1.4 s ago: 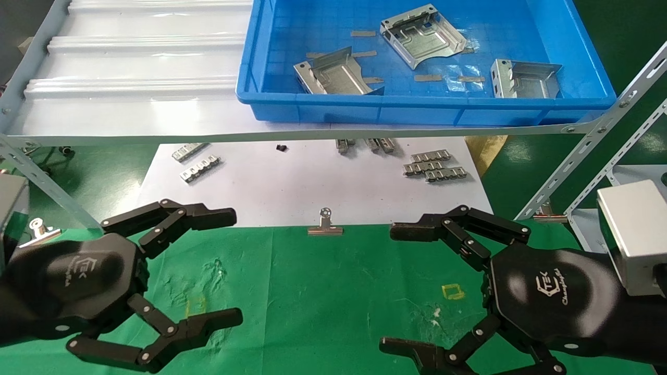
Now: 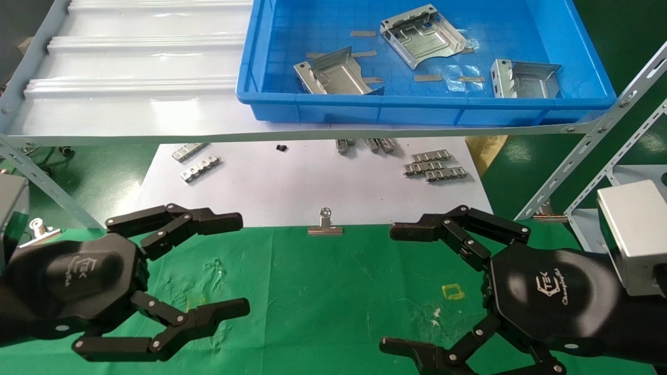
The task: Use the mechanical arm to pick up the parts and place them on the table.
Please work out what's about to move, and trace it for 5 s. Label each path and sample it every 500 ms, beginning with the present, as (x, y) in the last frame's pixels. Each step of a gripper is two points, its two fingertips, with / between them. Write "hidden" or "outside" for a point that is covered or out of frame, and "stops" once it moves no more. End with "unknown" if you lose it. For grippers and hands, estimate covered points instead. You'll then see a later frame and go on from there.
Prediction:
silver metal bracket: (423, 36) (423, 36) (423, 36) (423, 36) (423, 36) (423, 36) (422, 35) (417, 31) (412, 15) (409, 49) (407, 96)
robot's left gripper: (235, 285)/(232, 209) (243, 269)/(240, 219) (248, 250)/(247, 234) (248, 244)/(248, 239) (248, 244)/(248, 240) (248, 244)/(248, 240) (248, 244)/(248, 240) (248, 244)/(248, 240) (248, 244)/(248, 239) (248, 253)/(246, 231) (242, 273)/(239, 216)
robot's right gripper: (394, 358)/(395, 262) (394, 358)/(395, 262) (392, 352)/(394, 257) (362, 171)/(385, 115) (362, 62)/(396, 33) (364, 64)/(397, 41) (379, 61)/(405, 46) (385, 61)/(396, 54) (388, 47)/(390, 45) (366, 47)/(367, 45) (405, 132)/(406, 129)

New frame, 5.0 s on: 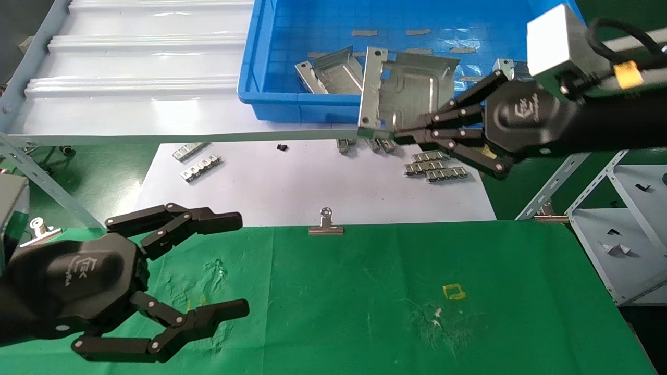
silver metal bracket: (407, 96) (447, 250) (443, 270) (455, 276) stops
robot's left gripper: (242, 273)/(239, 216) (234, 287)/(230, 207) stops
robot's right gripper: (405, 132)/(406, 129) (449, 284)/(449, 281) (452, 314)/(451, 311) (461, 319)/(461, 317) (471, 321)/(470, 319) (459, 305)/(457, 294) (427, 275)/(430, 244) (424, 284)/(429, 236) (411, 287)/(418, 231) (402, 297)/(409, 233) (397, 326)/(401, 246)

